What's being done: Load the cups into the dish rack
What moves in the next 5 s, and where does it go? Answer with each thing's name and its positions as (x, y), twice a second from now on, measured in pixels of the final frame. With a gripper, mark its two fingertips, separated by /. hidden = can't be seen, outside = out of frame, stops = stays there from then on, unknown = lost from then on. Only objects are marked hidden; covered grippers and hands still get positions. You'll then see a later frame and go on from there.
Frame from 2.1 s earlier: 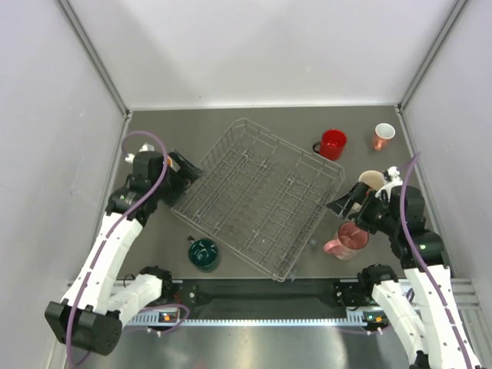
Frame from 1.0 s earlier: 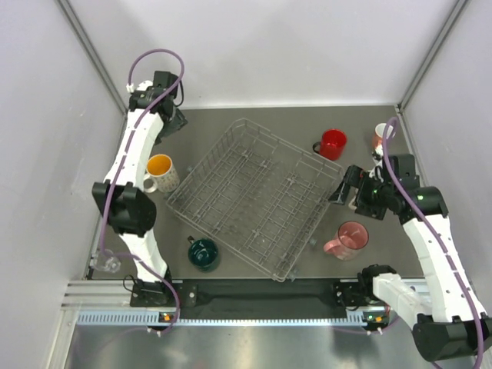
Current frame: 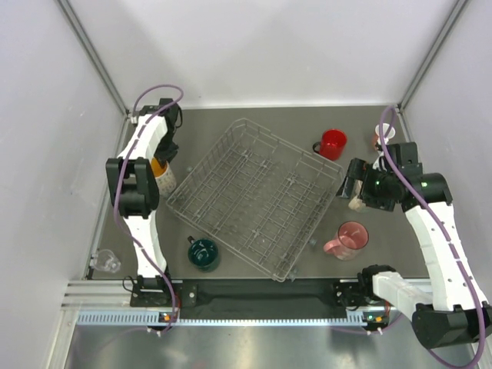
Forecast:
white patterned mug with orange interior: (159, 178) (155, 163) (175, 143) (204, 140) (211, 129) (221, 131) (232, 136) (234, 136) (231, 138) (234, 141) (259, 145)
robot's left gripper: (162, 168)/(165, 165) (160, 155)/(161, 154) (171, 117)/(171, 116) (200, 120)/(200, 118) (199, 108)/(198, 107) (210, 118)/(209, 117) (219, 122)/(218, 120) (221, 121)/(220, 119) (218, 122)/(217, 120) (222, 147)/(212, 126) (216, 191)/(203, 160)
robot's right gripper: (338, 195)/(367, 203) (337, 195)/(365, 203) (324, 193)/(349, 199) (284, 182)/(298, 175) (236, 183)/(241, 168) (221, 172)/(228, 150) (220, 168)/(229, 143) (226, 160)/(231, 144) (229, 157)/(229, 152) (229, 162)/(230, 159) (264, 162)/(267, 160)

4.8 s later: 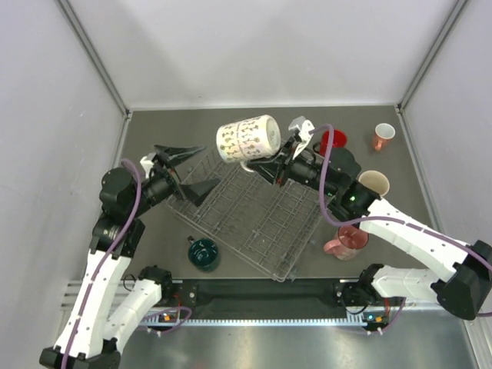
white patterned mug with orange interior: (248, 141) (283, 154) (301, 160) (305, 170) (307, 182) stops
robot's left gripper: (218, 177)/(205, 147) (219, 203)/(210, 171) (221, 187)/(215, 154) (222, 186)/(217, 153) (222, 178)/(222, 145) (205, 186)/(218, 159) (213, 209)/(232, 199) (209, 247)/(224, 242) (200, 258)/(217, 257) (205, 264)/(219, 264) (210, 267)/(215, 267)
robot's right gripper: (249, 162)/(251, 158) (288, 175)/(293, 174) (302, 183)/(306, 183) (303, 189)/(308, 190) (305, 201)/(309, 201) (299, 200)/(313, 202) (291, 191)/(319, 192) (294, 185)/(324, 185) (302, 185)/(331, 185) (297, 185)/(325, 185) (298, 185)/(326, 185)

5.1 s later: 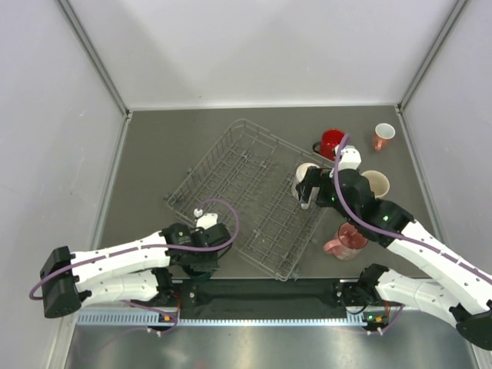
dark green mug: (199, 264) (205, 260) (230, 192) (278, 139) (285, 120) (279, 126) (275, 122) (271, 121) (261, 109) (246, 110) (247, 139)
robot's left gripper: (210, 268)/(214, 268) (211, 265)/(213, 265) (235, 193)/(237, 193) (280, 129)/(280, 128) (275, 107)/(273, 106) (266, 114)/(264, 112) (259, 112)/(257, 111) (255, 112)/(253, 111) (245, 148)/(220, 127) (202, 170)/(182, 145) (162, 162)/(154, 135)
robot's right gripper: (298, 186)/(326, 186) (296, 189)/(324, 187) (274, 188)/(296, 174) (278, 184)/(293, 164) (288, 178)/(299, 155) (286, 156)/(287, 129) (281, 141)/(279, 130) (277, 135)/(277, 133) (271, 126)/(271, 124) (252, 125)/(254, 125) (252, 154)/(254, 153)

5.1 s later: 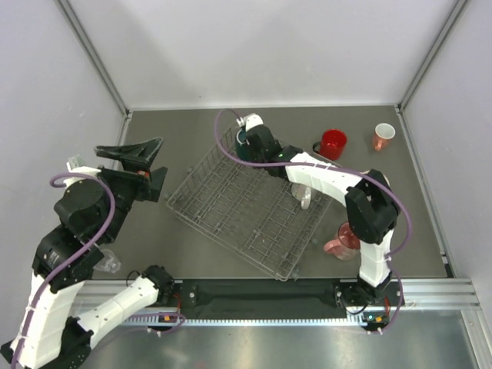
dark green mug: (247, 145) (244, 152) stops
robot's left gripper: (166, 166)/(162, 138) (170, 168)/(174, 141) (182, 171)/(193, 144) (170, 172)/(186, 145) (161, 163)/(179, 137) (140, 180)/(157, 158) (113, 226)/(121, 204) (100, 249)/(108, 229) (113, 259)/(122, 242) (112, 260)/(120, 247) (109, 256)/(117, 243)
robot's right gripper: (254, 157)/(256, 156) (248, 162)/(250, 161) (247, 166)/(250, 165) (240, 165)/(258, 157) (257, 145)/(280, 137) (282, 155)/(308, 147) (283, 172)/(310, 159) (276, 179)/(301, 165) (277, 182)/(301, 166) (280, 188)/(302, 170) (279, 189)/(301, 171)

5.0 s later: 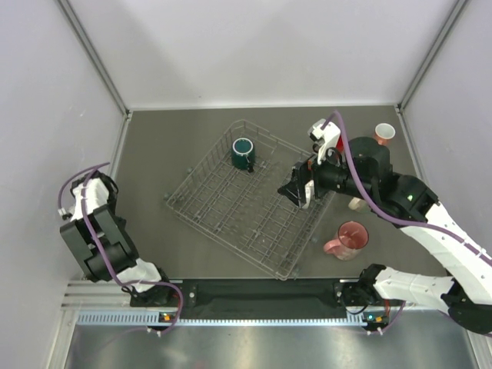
small clear glass: hidden hidden hidden hidden hidden (133, 185) (173, 149) (210, 116) (219, 113) (216, 103) (204, 101)
robot's left gripper: (109, 256)/(117, 243) (107, 256)/(114, 245) (107, 256)/(113, 246) (110, 251)/(111, 250) (116, 247)/(116, 247) (135, 184)/(135, 184) (177, 118)/(177, 118) (202, 112)/(202, 112) (211, 113)/(211, 113) (207, 102)/(207, 102) (197, 100)/(197, 100)
robot's right gripper: (279, 189)/(301, 171) (279, 188)/(301, 170) (280, 186)/(303, 168) (282, 181)/(307, 164) (282, 177)/(307, 160) (269, 179)/(293, 163) (270, 166)/(290, 163) (250, 132)/(260, 138) (236, 106)/(239, 117) (234, 94)/(236, 109) (230, 89)/(231, 106)

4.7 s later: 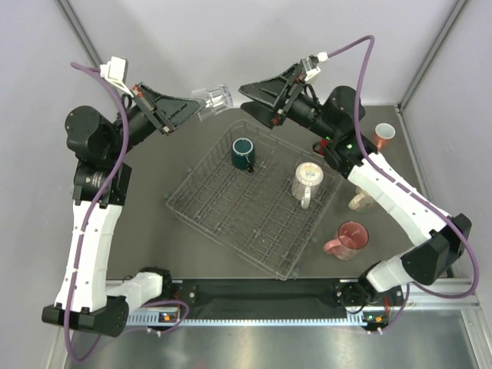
small clear glass: (213, 101) (198, 101) (199, 107) (203, 116) (238, 157) hidden hidden hidden hidden (281, 201) (281, 201)
robot's left gripper: (204, 101)/(204, 101) (192, 101)/(192, 101) (193, 107)/(193, 107) (194, 109)/(194, 109) (186, 142)/(203, 131) (182, 153)/(201, 142) (182, 157)/(202, 145) (182, 160)/(202, 149) (185, 164)/(205, 152) (187, 165)/(206, 153) (185, 171)/(205, 160)
robot's right gripper: (239, 89)/(241, 105) (219, 90)/(221, 107) (203, 93)/(207, 109) (202, 100)/(204, 108) (238, 146)/(248, 146) (283, 198)/(295, 195) (273, 193)/(285, 191) (275, 199)/(286, 196) (268, 200)/(291, 194) (303, 143)/(327, 145) (361, 118)/(377, 128)

